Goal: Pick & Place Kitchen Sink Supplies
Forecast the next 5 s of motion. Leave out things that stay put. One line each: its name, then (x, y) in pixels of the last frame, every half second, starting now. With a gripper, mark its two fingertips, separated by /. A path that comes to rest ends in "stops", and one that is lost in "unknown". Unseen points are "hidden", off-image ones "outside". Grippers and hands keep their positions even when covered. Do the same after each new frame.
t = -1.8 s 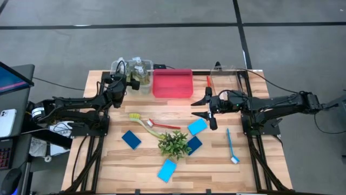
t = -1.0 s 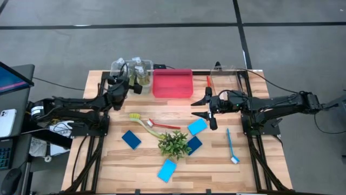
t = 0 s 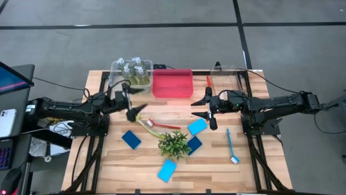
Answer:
robot's left gripper: (144, 89)/(148, 103) (147, 108)/(143, 123) (148, 108)/(143, 123) (148, 99)/(149, 112) stops
robot's right gripper: (196, 111)/(196, 103) (196, 111)/(195, 103) (196, 114)/(196, 107) (199, 118)/(199, 112) (198, 119)/(198, 113) (195, 119)/(195, 113) (204, 120)/(206, 116) (217, 128)/(219, 123) (225, 130)/(229, 126) (226, 133)/(229, 129) (217, 139)/(220, 135)

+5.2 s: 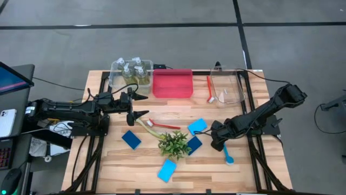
blue dish brush: (227, 150) (227, 150) (233, 144) (233, 138) (223, 130) (214, 118) (204, 106) (204, 88) (202, 76) (190, 75) (185, 78)
robot's right gripper: (215, 140)/(218, 136) (216, 140)/(218, 135) (220, 135)/(222, 133) (219, 135)/(219, 135) (208, 124)/(208, 124) (201, 110)/(201, 110) (195, 98)/(195, 98) (196, 81)/(196, 80) (197, 69)/(197, 69) (176, 70)/(176, 70) (174, 72)/(174, 72)

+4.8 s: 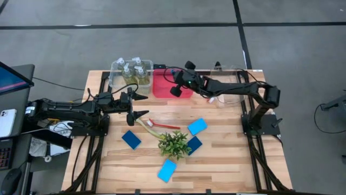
blue dish brush: (185, 77) (184, 79) (164, 87) (161, 85) stops
robot's right gripper: (174, 72)/(174, 72) (173, 74)/(174, 72) (175, 79)/(177, 76) (196, 87)/(198, 82) (206, 103)/(206, 99) (206, 104)/(205, 101) (205, 104)/(204, 101) (206, 101)/(205, 98) (206, 100)/(205, 97) stops

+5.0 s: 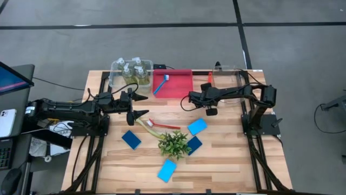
red dish brush: (210, 87) (205, 87) (198, 79) (184, 75) (178, 75) (178, 77) (178, 80) stops
robot's left gripper: (148, 98)/(149, 111) (148, 98)/(149, 111) (148, 98)/(149, 111) (148, 98)/(149, 111) (148, 98)/(149, 111) (148, 98)/(149, 110) (148, 98)/(149, 111) (147, 98)/(149, 110) (145, 99)/(148, 112) (143, 106)/(145, 120) (139, 111)/(142, 123)
robot's right gripper: (206, 98)/(206, 98) (203, 98)/(203, 98) (198, 93)/(198, 92) (188, 89)/(188, 89) (187, 87)/(187, 86) (187, 86)/(186, 86) (186, 83)/(185, 82) (194, 86)/(194, 84) (202, 89)/(203, 87) (200, 99)/(201, 97) (200, 99)/(201, 97)

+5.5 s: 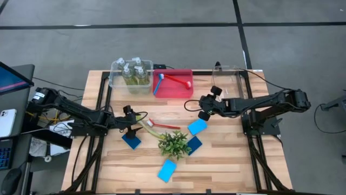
red dish brush: (162, 125) (162, 125) (162, 125) (162, 123) (161, 116) stops
green dish brush: (145, 126) (145, 126) (145, 126) (144, 125) (144, 126) (145, 126) (149, 125) (150, 129) stops
robot's left gripper: (141, 115)/(142, 127) (142, 118)/(143, 130) (144, 120)/(145, 128) (144, 123)/(145, 126) (145, 125)/(145, 127) (146, 125)/(146, 127) (149, 124)/(149, 126) (150, 119)/(150, 120) (150, 126)/(150, 128) (149, 128)/(149, 135) (148, 129)/(148, 134)

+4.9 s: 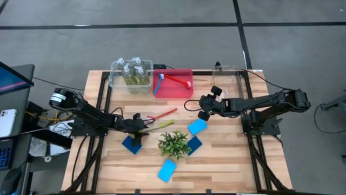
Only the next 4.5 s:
green dish brush: (151, 129) (151, 129) (153, 122) (157, 121) (156, 124) stops
robot's left gripper: (148, 129)/(148, 135) (149, 130)/(149, 132) (151, 123)/(151, 126) (150, 115)/(150, 117) (150, 116)/(150, 116) (152, 119)/(152, 121) (152, 118)/(153, 122) (153, 119)/(154, 123) (152, 123)/(153, 128) (151, 124)/(152, 130)

